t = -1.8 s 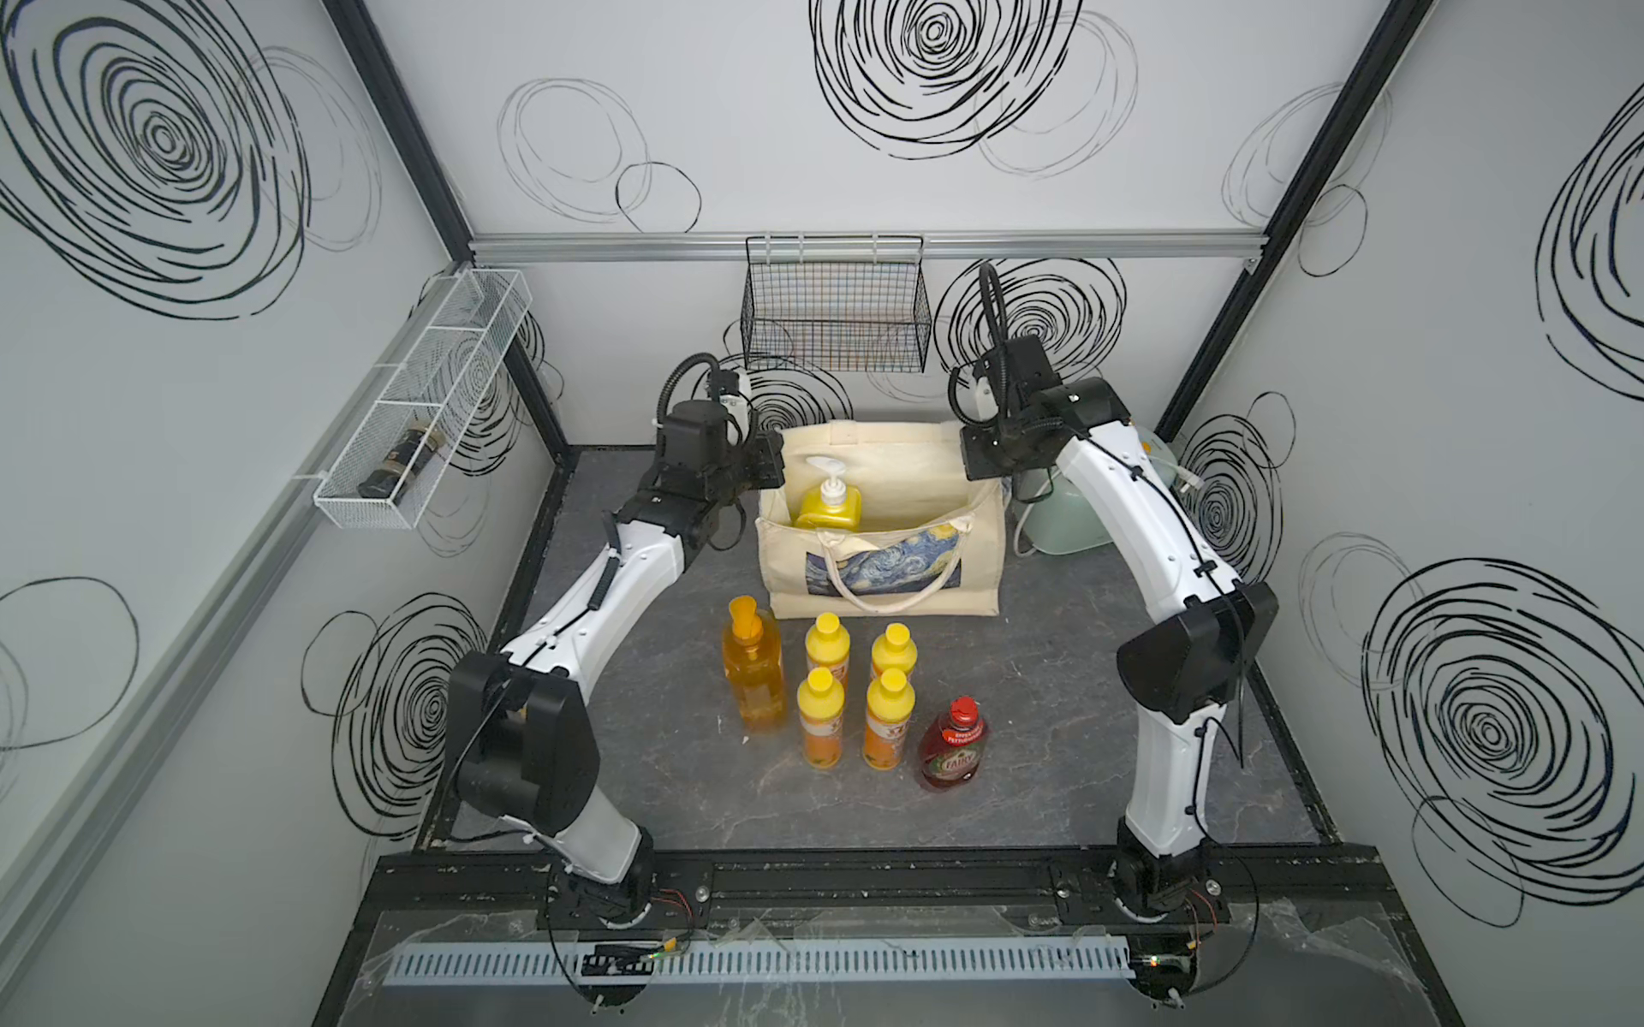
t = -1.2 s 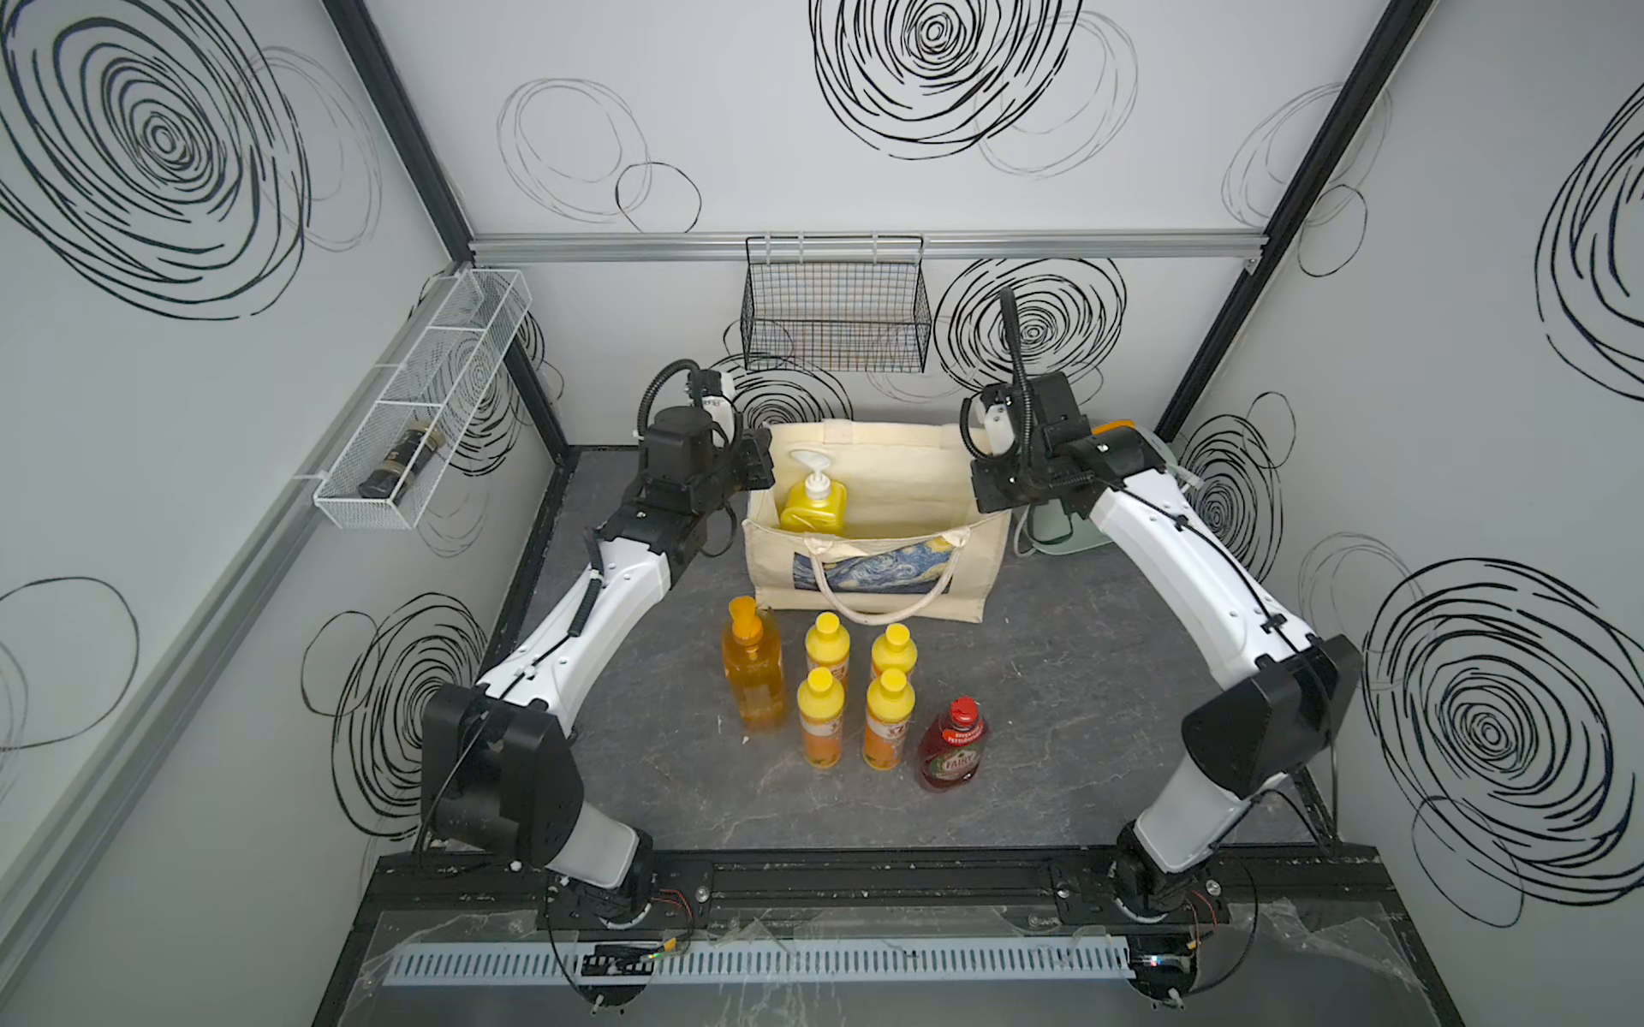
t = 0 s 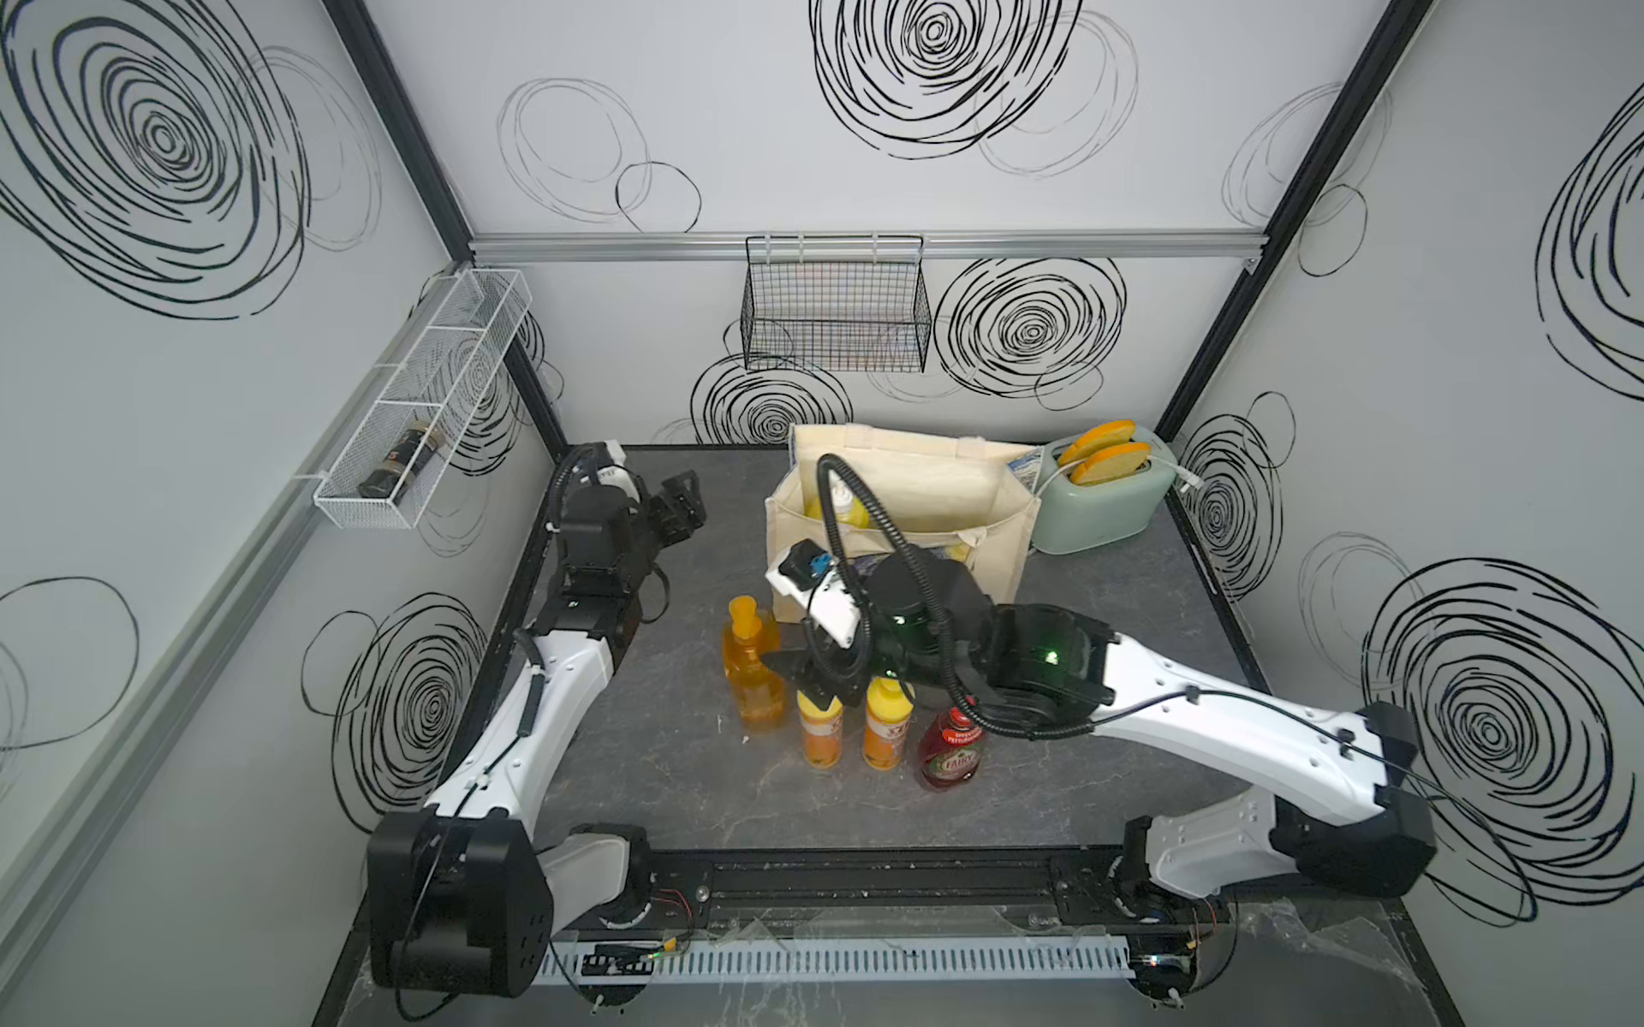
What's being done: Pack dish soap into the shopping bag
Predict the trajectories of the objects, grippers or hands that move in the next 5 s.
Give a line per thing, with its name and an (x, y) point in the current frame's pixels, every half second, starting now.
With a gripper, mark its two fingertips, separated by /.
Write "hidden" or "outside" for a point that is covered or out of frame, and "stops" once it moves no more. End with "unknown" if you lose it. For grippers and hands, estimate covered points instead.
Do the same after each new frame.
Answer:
large amber soap bottle: (755, 668) (755, 668) (755, 668) (757, 668) (760, 662) (772, 585) (892, 471) (976, 446) (977, 486) (970, 526) (965, 532)
robot's left gripper: (654, 494)/(698, 475) (632, 493)/(675, 468) (636, 491)/(679, 468) (640, 491)/(683, 468) (648, 485)/(693, 464) (666, 476)/(714, 458) (724, 463)/(780, 455) (742, 475)/(799, 471) (768, 443)/(817, 439) (791, 448)/(807, 447) (779, 456)/(808, 454)
robot's right gripper: (765, 653)/(801, 595) (719, 649)/(764, 595) (720, 628)/(761, 586) (727, 631)/(753, 604) (729, 625)/(747, 604) (723, 540)/(742, 519) (901, 398)/(926, 379) (1003, 352)/(1031, 344) (969, 453)/(992, 445) (967, 504)/(990, 496) (963, 513)/(991, 503)

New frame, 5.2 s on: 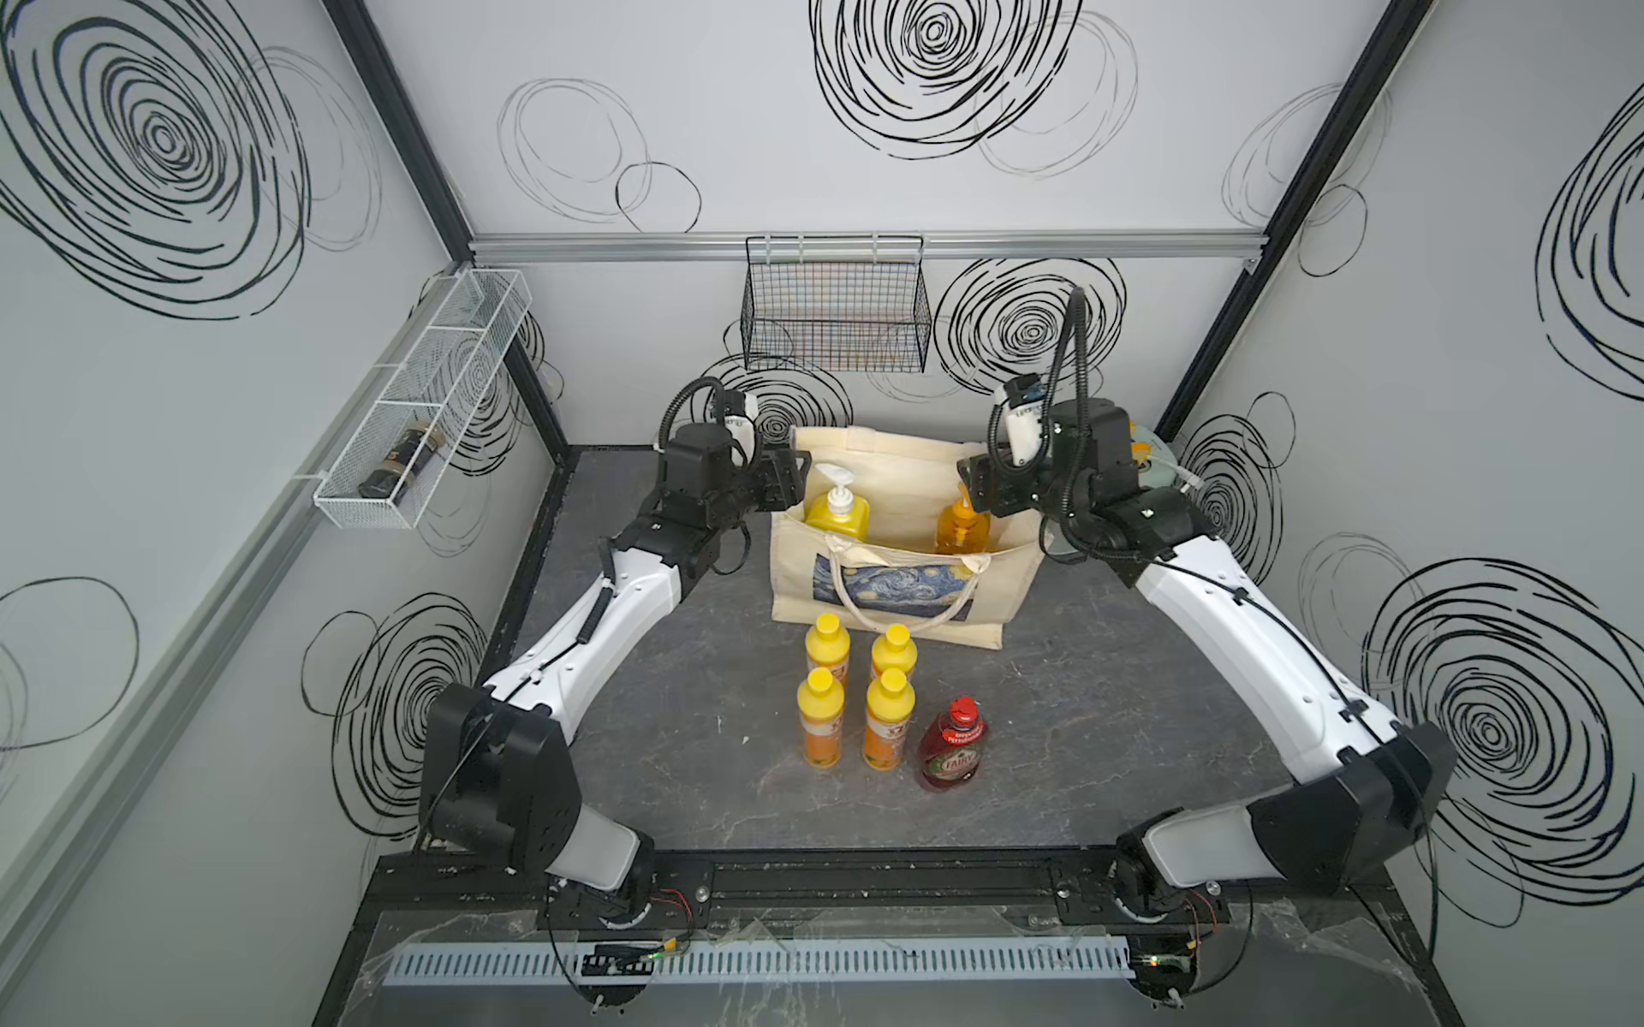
robot's left gripper: (771, 460)/(810, 457) (773, 456)/(800, 455) (778, 464)/(779, 464) (758, 459)/(760, 459) (740, 470)/(796, 462) (757, 520)/(813, 516) (759, 531)/(816, 530) stops
robot's right gripper: (957, 467)/(1009, 452) (1039, 445)/(1094, 443) (1022, 471)/(1027, 470) (1007, 445)/(1009, 445) (970, 478)/(1024, 464) (977, 529)/(1033, 515) (912, 586)/(954, 554) (872, 638)/(912, 605) (877, 637)/(913, 611) (886, 641)/(915, 621) (894, 627)/(912, 616)

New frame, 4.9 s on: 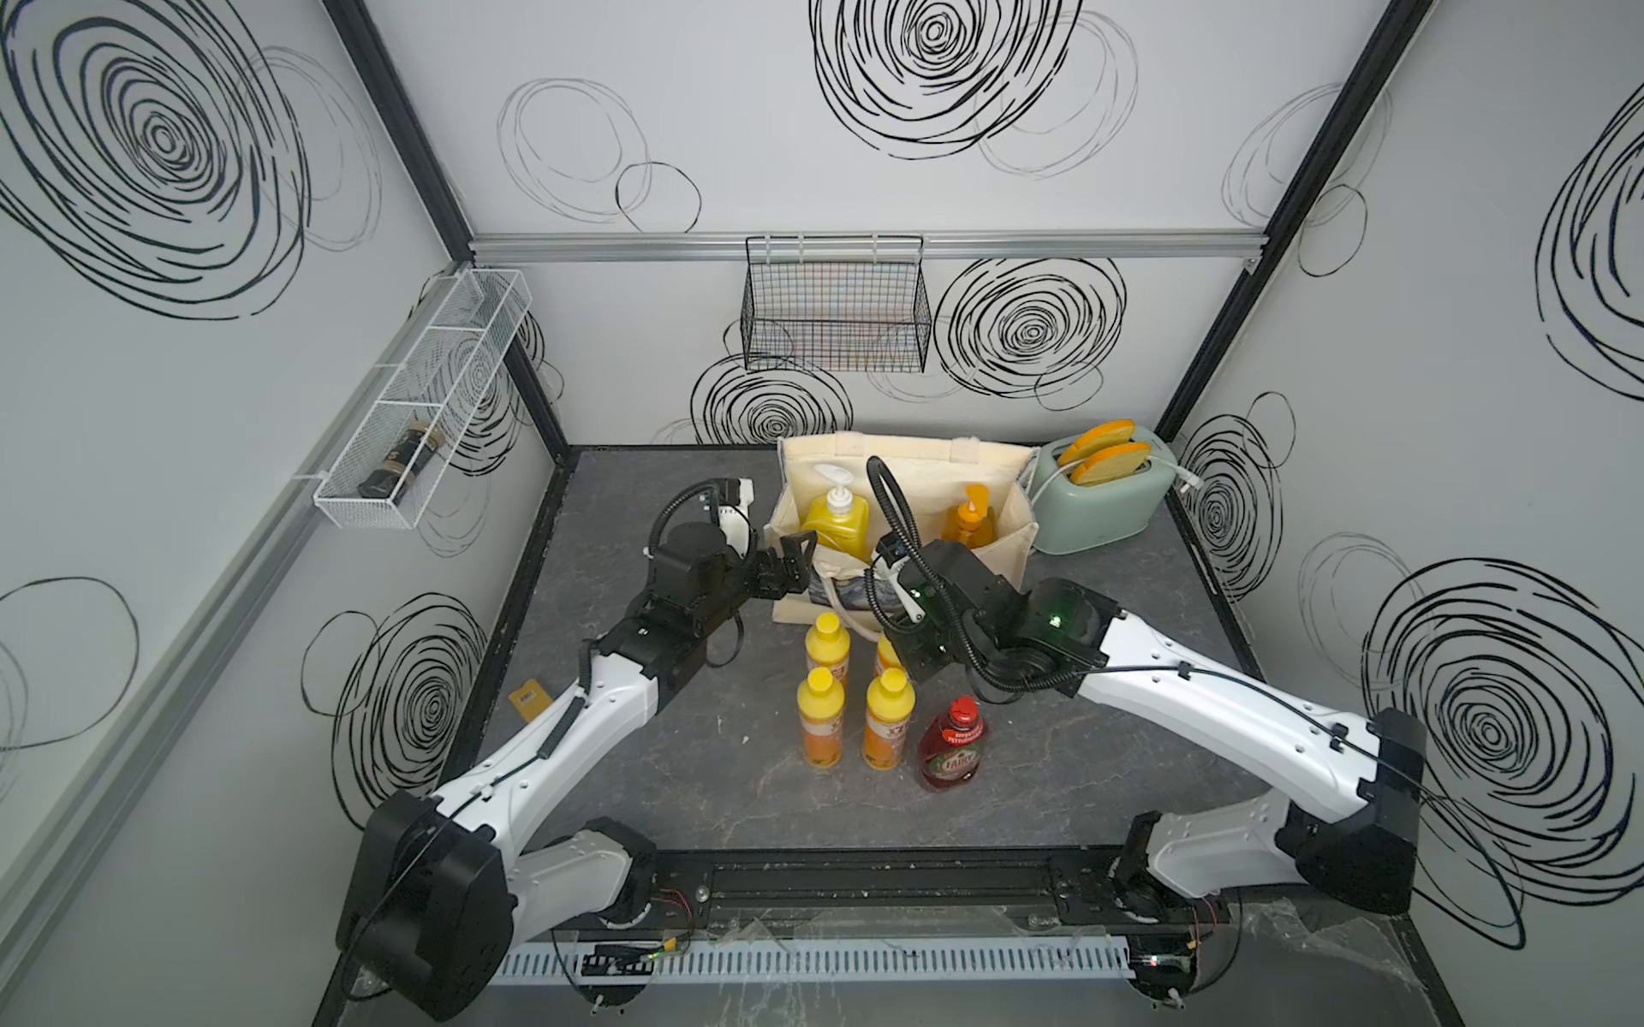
yellow-capped orange soap bottle: (894, 670) (904, 616) (913, 529) (918, 465) (906, 490) (887, 514) stops
robot's right gripper: (890, 631)/(907, 620) (901, 576)/(919, 563) (915, 485)/(935, 470) (941, 403)/(963, 393) (905, 442)/(923, 433) (885, 458)/(901, 449) (880, 490)/(895, 482) (872, 490)/(896, 478) (869, 465)/(911, 441) (880, 611)/(917, 571) (859, 684)/(894, 635)

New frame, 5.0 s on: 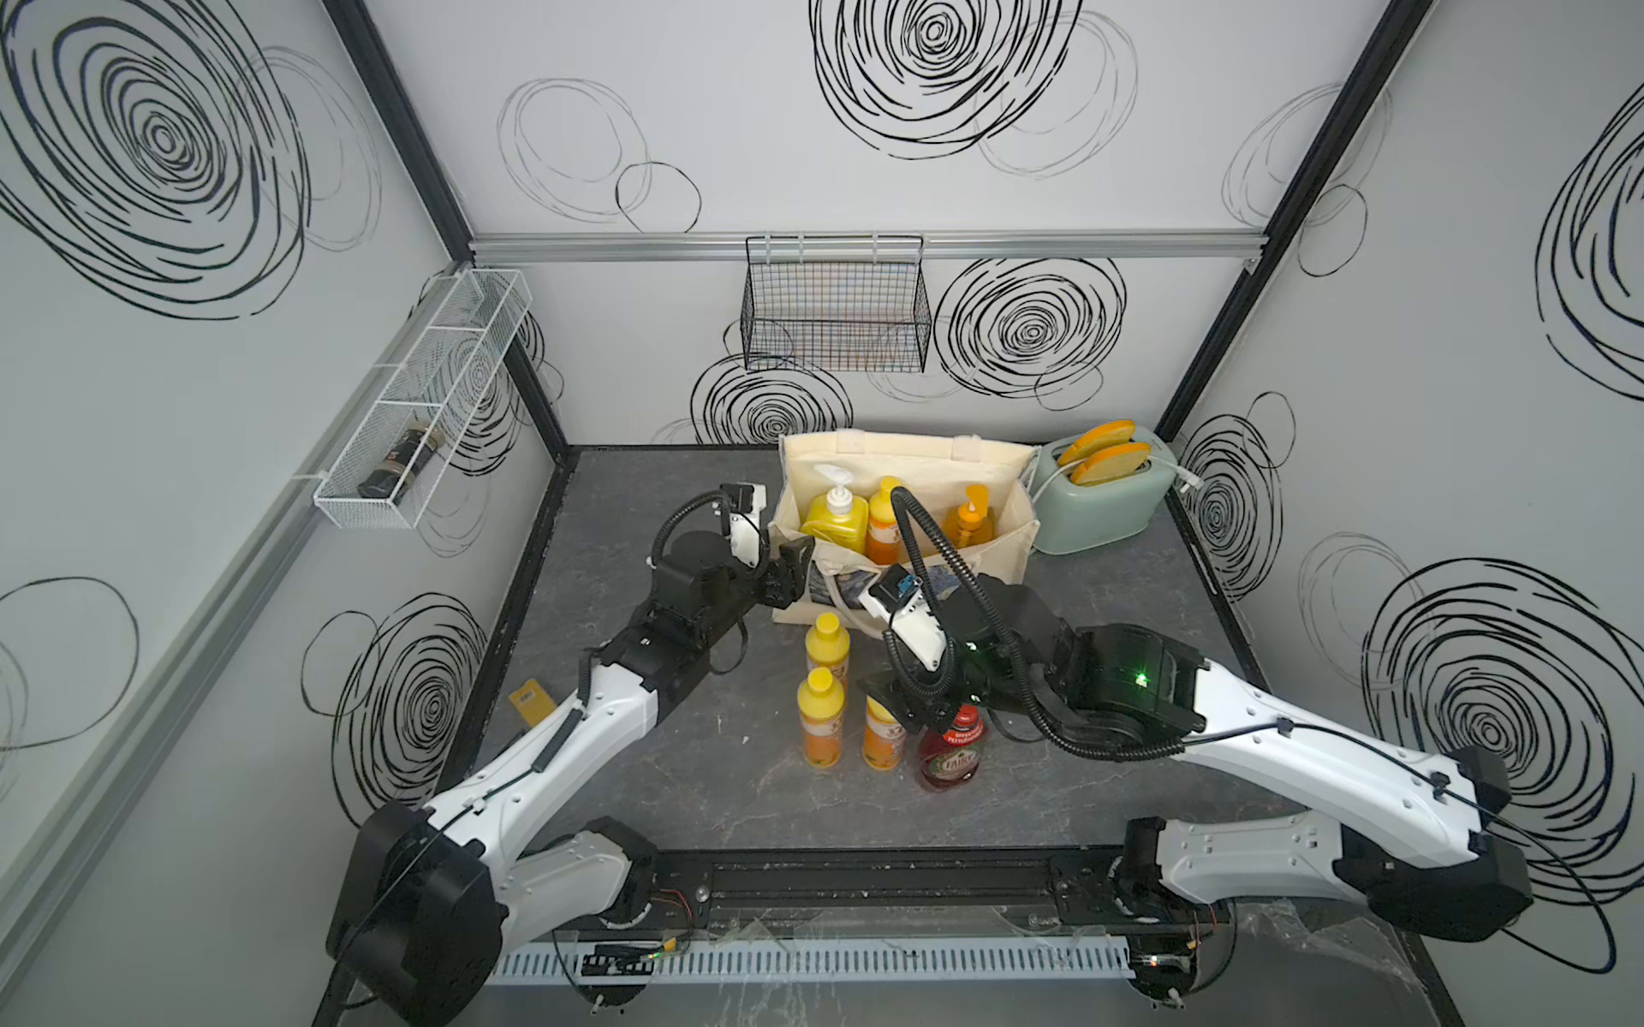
yellow-capped orange soap bottle: (886, 719) (886, 719) (886, 719) (886, 719) (889, 719) (897, 717) (897, 698) (905, 652) (910, 594) (920, 535) (938, 497)
robot's right gripper: (859, 684)/(894, 635) (874, 704)/(908, 664) (876, 699)/(902, 670) (877, 692)/(897, 670) (881, 686)/(897, 670) (897, 690)/(912, 673) (898, 664)/(914, 646) (913, 618)/(929, 602) (939, 555)/(956, 537) (936, 495)/(956, 478) (956, 439)/(979, 425)

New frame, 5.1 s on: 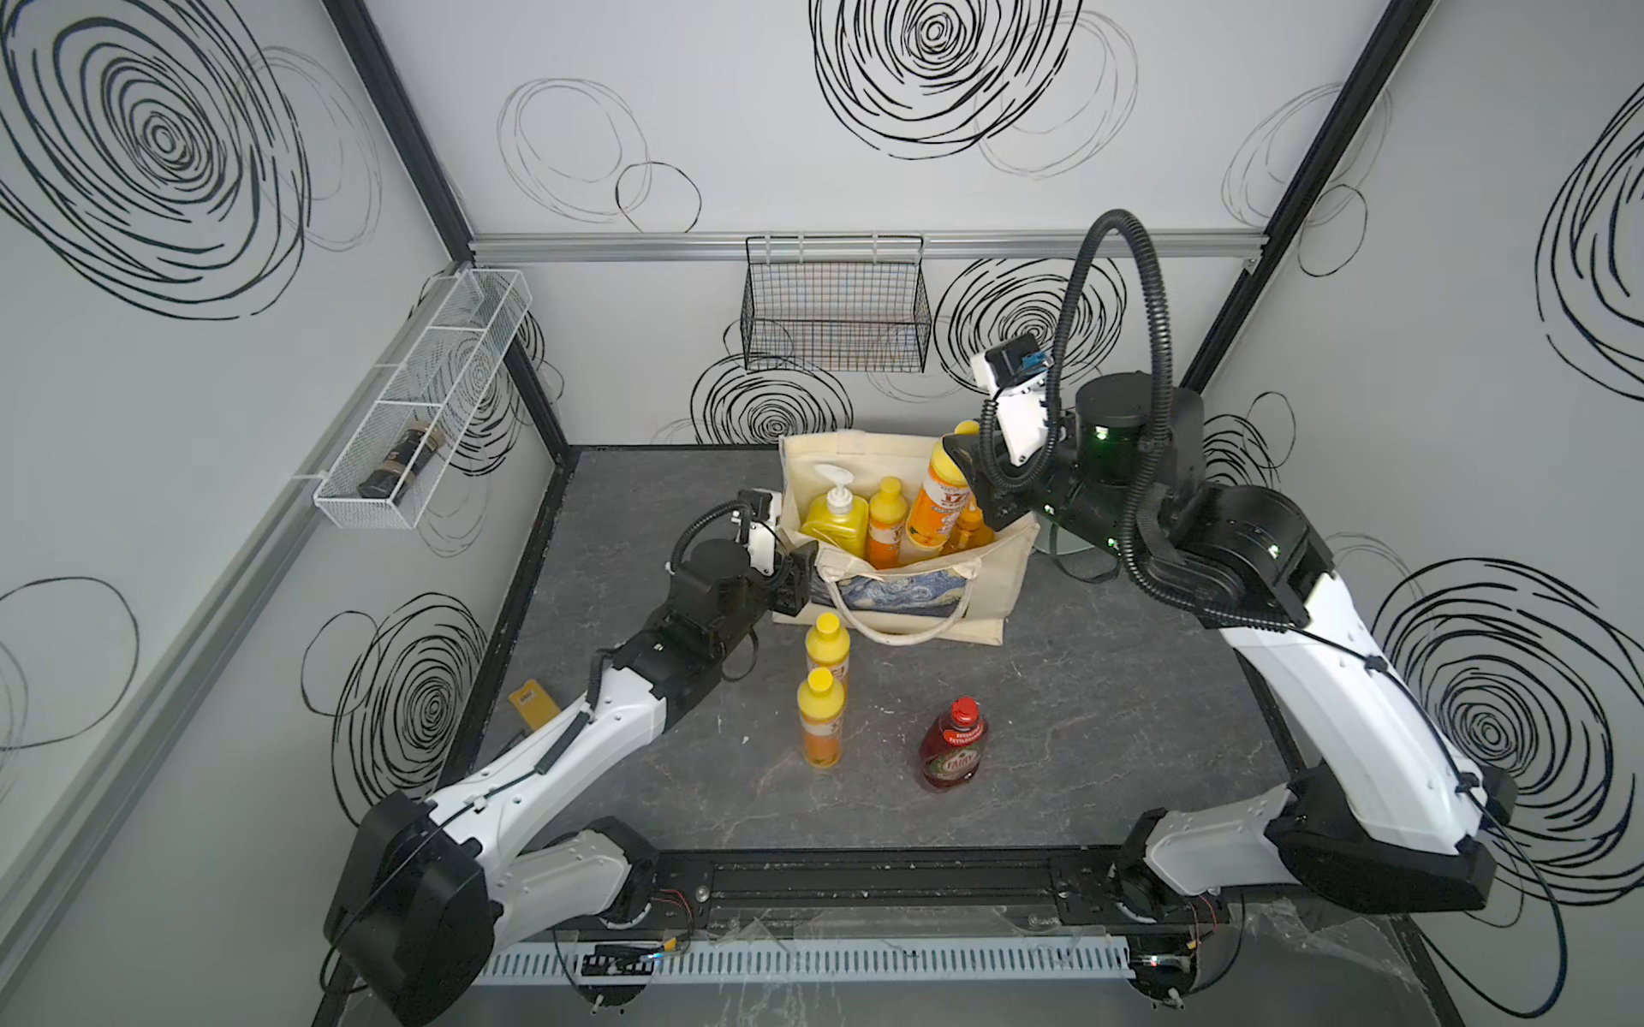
yellow-capped orange soap bottle: (943, 490) (928, 497) (910, 511) (893, 524) (887, 535) stops
robot's right gripper: (949, 440)/(972, 426) (922, 441)/(942, 430) (893, 468)/(911, 457) (889, 507)/(905, 497) (878, 521)/(894, 511) (875, 524)/(890, 515) (867, 511)/(901, 491) (918, 484)/(955, 462) (929, 506)/(959, 490) (870, 564)/(887, 551) (887, 565)/(905, 551)

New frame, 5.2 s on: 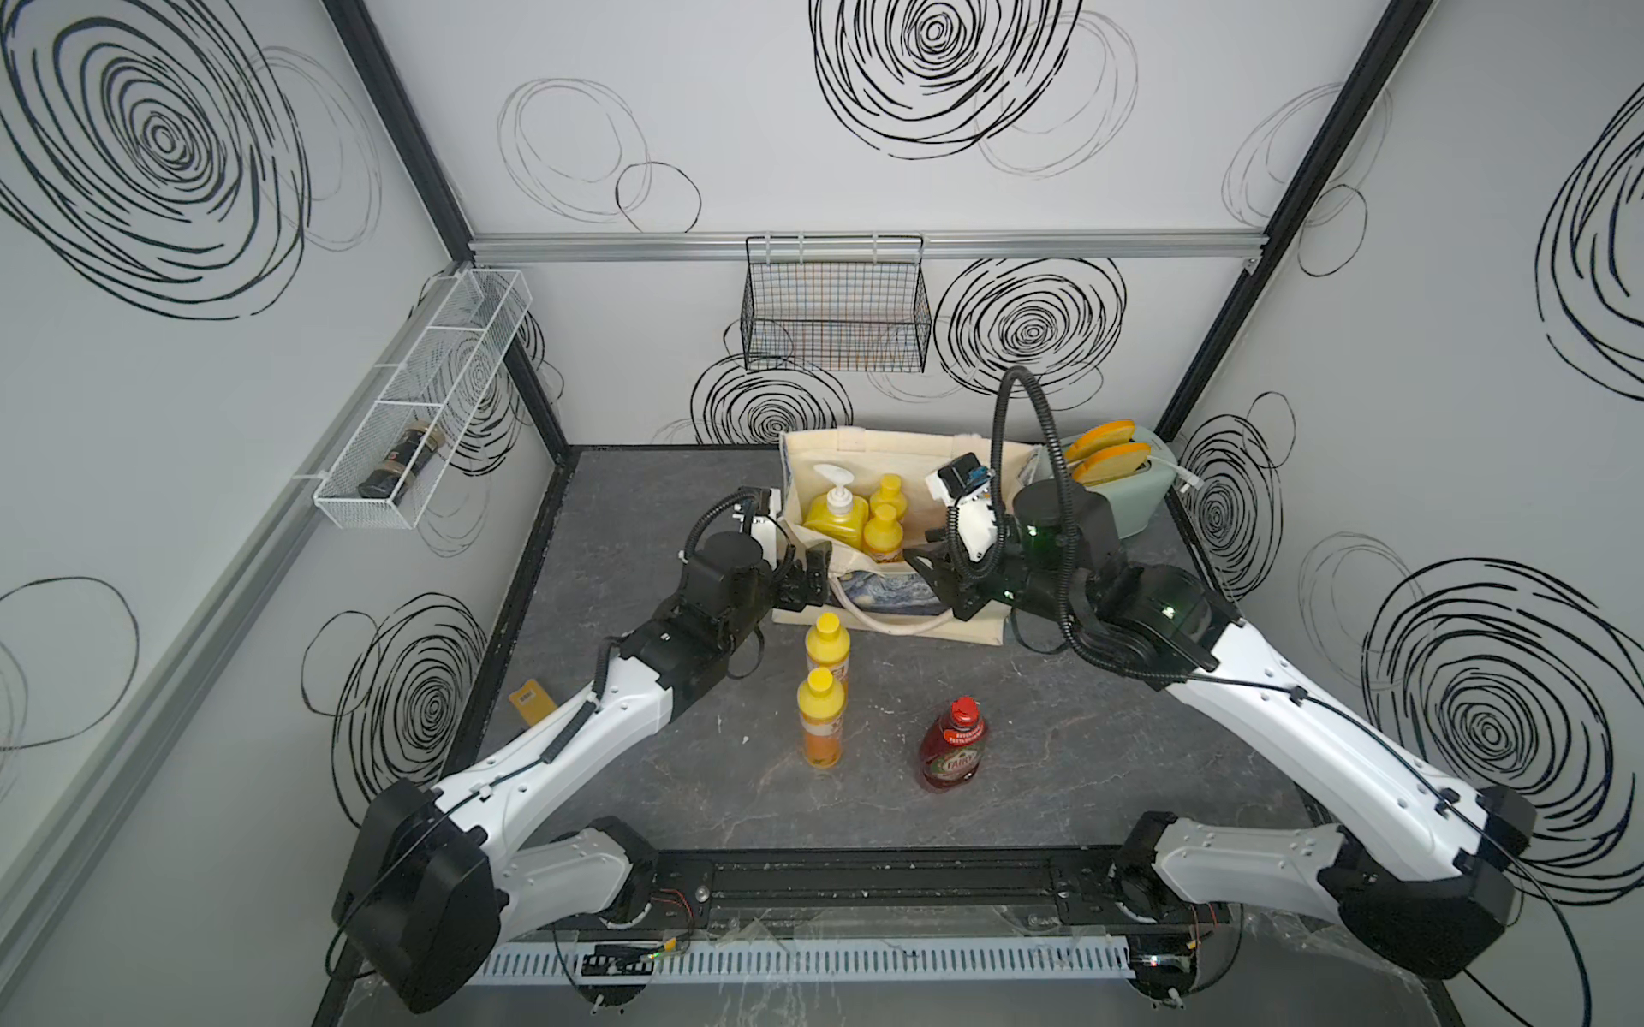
yellow-capped orange soap bottle: (822, 716) (822, 716) (822, 716) (822, 716) (822, 716) (822, 716) (838, 708) (871, 669) (919, 543) (947, 466) (943, 470)
robot's right gripper: (901, 556)/(924, 539) (841, 646)/(863, 613) (814, 697)/(837, 654) (805, 707)/(827, 668) (803, 705)/(823, 671) (805, 700)/(822, 672) (810, 693)/(822, 673) (865, 634)/(879, 616) (927, 502)/(946, 486) (968, 405)/(990, 395) (954, 416)/(974, 408)

